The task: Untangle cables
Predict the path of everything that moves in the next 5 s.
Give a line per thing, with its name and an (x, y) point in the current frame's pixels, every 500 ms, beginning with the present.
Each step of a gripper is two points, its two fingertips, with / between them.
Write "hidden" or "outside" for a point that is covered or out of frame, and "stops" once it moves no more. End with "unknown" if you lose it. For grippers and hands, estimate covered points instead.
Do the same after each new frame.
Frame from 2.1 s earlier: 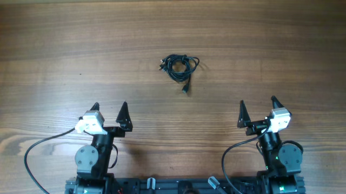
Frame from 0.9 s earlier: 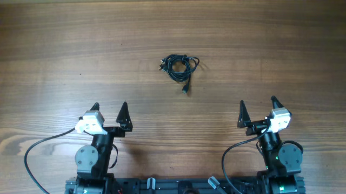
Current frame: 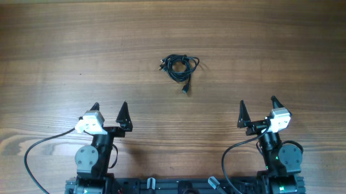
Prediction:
robot's left gripper: (98, 103)/(124, 103) (98, 103)/(124, 103) (98, 103)/(124, 103) (98, 103)/(124, 103) (98, 103)/(124, 103) (98, 103)/(124, 103) (93, 98)/(120, 98) (81, 97)/(112, 98) (68, 61)/(104, 56) (102, 45)/(126, 38) (134, 55)/(134, 55)

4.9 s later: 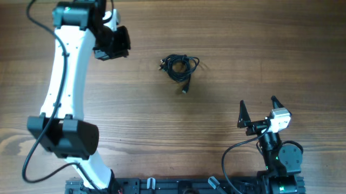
black cable bundle: (180, 69) (180, 69) (180, 69) (174, 72) (169, 74) (168, 78) (172, 82) stops
robot's left gripper: (129, 54)/(129, 54) (155, 59)/(156, 59) (167, 72)/(177, 71) (166, 83)/(170, 83) (139, 79)/(145, 79) (130, 71)/(144, 71) (141, 72)/(164, 69) (152, 74)/(175, 73) (159, 83)/(181, 83) (160, 62)/(167, 62) (160, 73)/(160, 73)
robot's right gripper: (242, 102)/(271, 97) (242, 102)/(271, 97) (242, 102)/(271, 97) (242, 102)/(271, 97) (242, 102)/(271, 97) (242, 102)/(271, 97) (242, 102)/(271, 97) (242, 102)/(271, 97) (243, 101)/(272, 96) (238, 103)/(267, 94) (241, 73)/(272, 63)

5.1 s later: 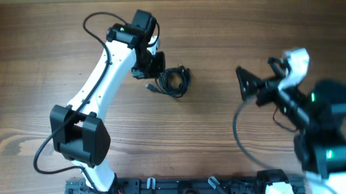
black cable bundle: (172, 82) (172, 82) (172, 82) (172, 82) (172, 82) (172, 82) (170, 83) (164, 87) (159, 89) (160, 91) (164, 95)
robot's left gripper: (159, 76)/(159, 76) (157, 85)/(158, 85) (151, 85)/(153, 85) (148, 69)/(151, 69) (160, 84)/(166, 84) (160, 90)/(166, 90) (156, 88)/(162, 88) (149, 83)/(151, 83) (138, 75)/(141, 75) (136, 71)/(146, 69) (133, 91)/(148, 87)
robot's right gripper: (237, 67)/(266, 58) (216, 65)/(232, 68) (193, 79)/(202, 81) (195, 76)/(197, 77) (197, 76)/(197, 76) (192, 76)/(192, 76) (187, 77)/(193, 78) (178, 87)/(180, 88) (174, 94)/(176, 95) (175, 79)/(180, 81) (177, 90)/(183, 91)

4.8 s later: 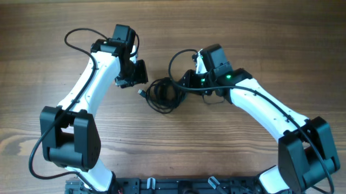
black cable bundle: (164, 95) (164, 95) (165, 94) (164, 88) (164, 87) (165, 87) (165, 87) (166, 86) (167, 84) (169, 81) (161, 94)
robot's left gripper: (134, 83)/(146, 80) (137, 102)/(153, 97) (153, 99)/(153, 99) (150, 83)/(152, 83) (143, 78)/(153, 75) (140, 86)/(155, 81) (152, 99)/(166, 94) (152, 97)/(159, 94) (145, 76)/(157, 69) (143, 76)/(154, 67) (138, 82)/(150, 73)
robot's right gripper: (178, 85)/(183, 86) (177, 89)/(184, 90) (179, 94)/(179, 94) (173, 96)/(174, 96) (172, 91)/(174, 91) (180, 85)/(185, 87) (168, 90)/(174, 91) (169, 86)/(170, 86) (166, 76)/(166, 77) (165, 75)/(169, 80) (173, 80)/(178, 86)

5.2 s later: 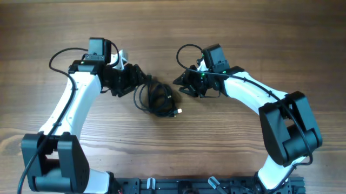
black cable bundle: (157, 99) (157, 99) (157, 99) (157, 99) (168, 99) (187, 94) (187, 94) (187, 94) (186, 94) (186, 93) (184, 93)
robot's left gripper: (135, 87)/(148, 80) (132, 92)/(133, 92) (127, 89)/(127, 89) (113, 87)/(115, 86) (113, 87)/(115, 86) (114, 87)/(116, 86) (126, 88)/(132, 84) (164, 88)/(175, 87) (175, 87)/(181, 87) (177, 81)/(187, 81) (183, 86)/(191, 86)
robot's right gripper: (174, 83)/(179, 89) (176, 89)/(179, 91) (169, 86)/(169, 86) (155, 94)/(156, 94) (178, 98)/(178, 98) (195, 86)/(197, 87) (191, 84)/(194, 84) (195, 95)/(200, 95) (195, 99)/(199, 100) (193, 97)/(198, 99) (195, 105)/(200, 107)

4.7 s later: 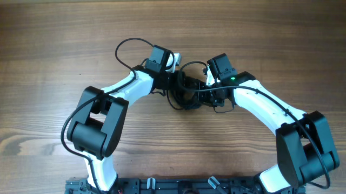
black cable bundle: (186, 93) (182, 92) (178, 92) (173, 92) (163, 89) (151, 86) (149, 84) (150, 85) (152, 87) stops
robot's left gripper: (179, 83)/(189, 83) (182, 88)/(190, 89) (181, 93)/(185, 94) (163, 89)/(164, 89) (152, 88)/(153, 87) (153, 92)/(154, 91) (152, 89)/(152, 88) (154, 91)/(154, 90) (159, 93)/(159, 92) stops
robot's right gripper: (193, 99)/(198, 100) (195, 104)/(200, 106) (187, 95)/(193, 98) (178, 86)/(187, 88) (160, 90)/(165, 87) (161, 89)/(165, 87) (164, 80)/(168, 77) (163, 86)/(165, 79) (161, 88)/(163, 83) (163, 92)/(164, 86) (163, 93)/(165, 87)

